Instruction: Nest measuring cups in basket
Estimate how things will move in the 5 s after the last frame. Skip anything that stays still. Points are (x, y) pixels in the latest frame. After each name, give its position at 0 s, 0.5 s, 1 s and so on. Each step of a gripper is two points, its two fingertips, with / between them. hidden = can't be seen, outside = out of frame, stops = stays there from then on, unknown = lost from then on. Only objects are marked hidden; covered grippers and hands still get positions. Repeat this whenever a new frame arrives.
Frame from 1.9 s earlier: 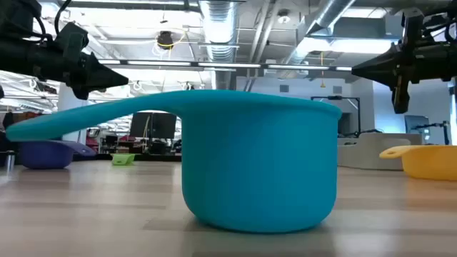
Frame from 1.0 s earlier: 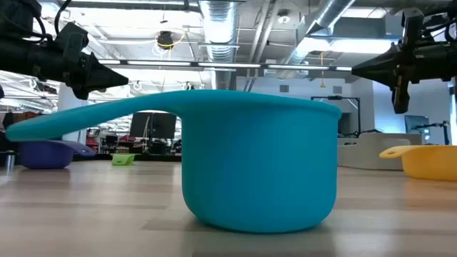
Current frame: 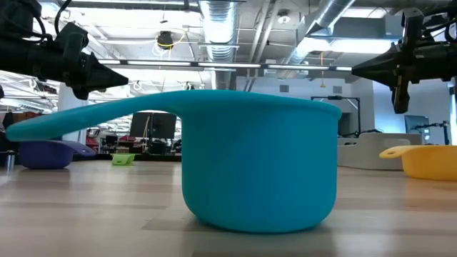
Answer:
robot's left gripper: (133, 78)/(133, 78) (133, 76)/(133, 76) (134, 58)/(134, 58) (138, 81)/(138, 81) (138, 81)/(138, 81) (99, 94)/(112, 91) (123, 102)/(137, 95) (180, 99)/(185, 80) (175, 108)/(186, 92) (205, 76)/(223, 55) (288, 80)/(305, 63)
robot's right gripper: (352, 69)/(352, 73) (351, 69)/(351, 73) (351, 75)/(352, 78) (336, 58)/(337, 63) (306, 71)/(313, 82) (285, 75)/(293, 86) (279, 71)/(288, 85) (325, 93)/(336, 101) (401, 79)/(414, 85) outside outside

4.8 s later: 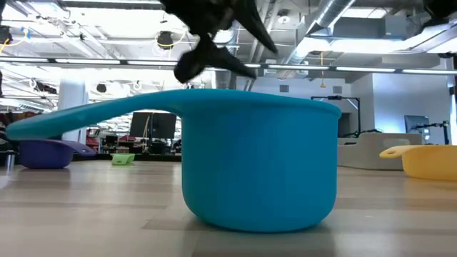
yellow measuring cup: (431, 161) (431, 161) (431, 161) (429, 161) (426, 161) (424, 161) (421, 161) (418, 161) (407, 155) (367, 125) (325, 91)
robot's left gripper: (263, 74)/(280, 53) (303, 100)/(319, 85) (299, 123)/(315, 110) (283, 116)/(298, 104) (231, 110)/(243, 99) (223, 103)/(233, 91) (223, 103)/(233, 91) (222, 105)/(232, 95) (221, 106)/(230, 97) (226, 102)/(234, 91) (263, 46)/(269, 29)
robot's right gripper: outside outside outside outside outside (442, 162)/outside (449, 136)/outside (429, 144)/(456, 147) (430, 165)/(448, 166) (397, 149)/(400, 150) (323, 99)/(325, 100)

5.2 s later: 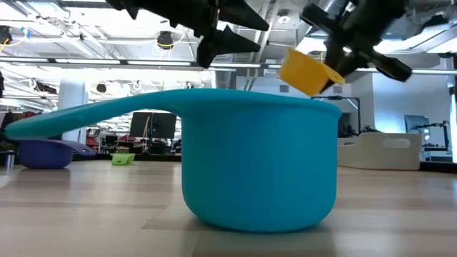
teal measuring cup: (241, 154) (241, 154) (241, 154) (241, 154) (241, 154) (241, 154) (241, 154) (241, 154) (241, 154) (238, 153) (228, 151)
yellow measuring cup: (307, 73) (286, 66) (275, 62) (268, 60) (265, 56) (264, 50) (268, 33) (278, 7) (267, 30) (259, 61) (243, 96)
robot's left gripper: (263, 42)/(270, 24) (258, 37)/(268, 16) (269, 59)/(284, 40) (273, 59)/(280, 50) (278, 56)/(278, 56) (281, 42)/(281, 42) outside outside outside outside outside
robot's right gripper: (313, 87)/(315, 88) (291, 78)/(292, 79) (281, 80)/(283, 82) (273, 73)/(275, 75) (271, 72)/(273, 74) (277, 59)/(283, 66) (302, 3)/(315, 33) outside/(333, 9) outside outside outside/(358, 16)

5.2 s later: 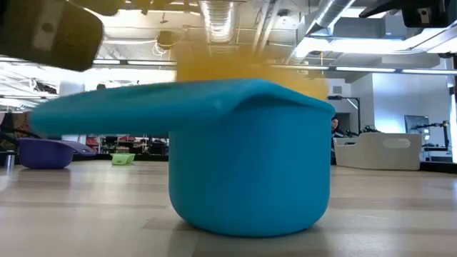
yellow measuring cup: (232, 113) (224, 121) stops
purple measuring cup: (50, 153) (50, 153) (50, 153) (50, 153) (50, 153) (51, 153) (54, 151) (55, 153) (56, 153) (57, 153) (87, 140)
robot's left gripper: outside (137, 22)/(149, 1) (117, 72)/(124, 69) (98, 101)/(107, 100) (66, 123)/(77, 123) (59, 134)/(69, 136) (59, 133)/(66, 135) (103, 109)/(103, 108) (96, 127)/(90, 126) (103, 136)/(97, 136) (96, 141)/(94, 141)
robot's right gripper: outside/(360, 17) outside/(345, 27) (294, 33)/(308, 55) (280, 59)/(291, 74) (273, 91)/(282, 101) (271, 95)/(281, 107) (271, 94)/(281, 106) (274, 87)/(283, 101) (278, 63)/(288, 81) (282, 56)/(293, 77) (283, 55)/(295, 76)

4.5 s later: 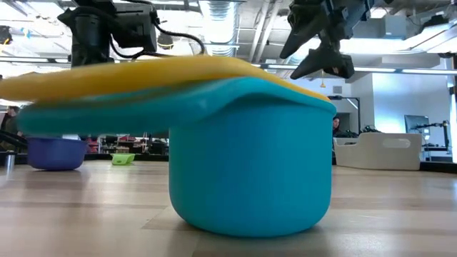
teal measuring cup: (222, 150) (222, 150) (222, 150) (222, 150) (222, 150) (222, 150) (222, 150) (214, 149) (214, 149) (235, 151) (320, 158)
yellow measuring cup: (222, 123) (222, 123) (222, 123) (222, 123) (222, 123) (222, 123) (222, 123) (214, 122) (214, 122) (236, 124) (321, 134)
purple measuring cup: (57, 153) (87, 140) (118, 126) (168, 85) (230, 26) (254, 28) (241, 50) (218, 111) (218, 111) (239, 111) (326, 109)
robot's left gripper: (103, 136)/(97, 136) (96, 141)/(94, 141) (119, 128)/(119, 128) (162, 53)/(162, 53) outside (191, 20)/(192, 20) (198, 27)/(201, 27) (171, 33)/(218, 20) (96, 71)/(122, 67) (121, 86)/(146, 79) (197, 71)/(222, 59)
robot's right gripper: (282, 56)/(293, 77) (283, 55)/(295, 76) (297, 46)/(308, 65) (335, 34)/(343, 49) (350, 42)/(357, 55) (364, 41)/(370, 54) (368, 38)/(374, 54) (369, 37)/(376, 55) (368, 37)/(375, 55) (369, 36)/(375, 54) (379, 35)/(385, 53)

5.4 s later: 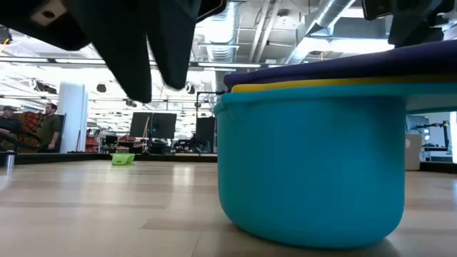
teal measuring cup: (323, 160) (323, 160) (323, 160) (323, 160) (335, 158) (346, 158) (342, 157) stops
yellow measuring cup: (324, 136) (324, 136) (324, 136) (324, 136) (336, 137) (347, 138) (343, 137) (340, 135) stops
purple measuring cup: (328, 111) (328, 111) (328, 111) (328, 111) (339, 115) (349, 119) (346, 118) stops
robot's left gripper: (177, 88)/(198, 78) (184, 96)/(198, 90) (112, 55)/(123, 46) (111, 87)/(129, 53) (271, 119)/(301, 101) (299, 124)/(324, 112) (296, 125)/(328, 105) (307, 129)/(336, 112) (215, 117)/(232, 102) (185, 39)/(190, 34) (186, 42)/(191, 40)
robot's right gripper: (393, 42)/(395, 62) (411, 29)/(409, 50) (403, 17)/(401, 43) outside/(445, 64) (452, 109)/(436, 129) (439, 110)/(425, 129) outside outside (453, 49)/(430, 82) outside (336, 12)/(332, 24)

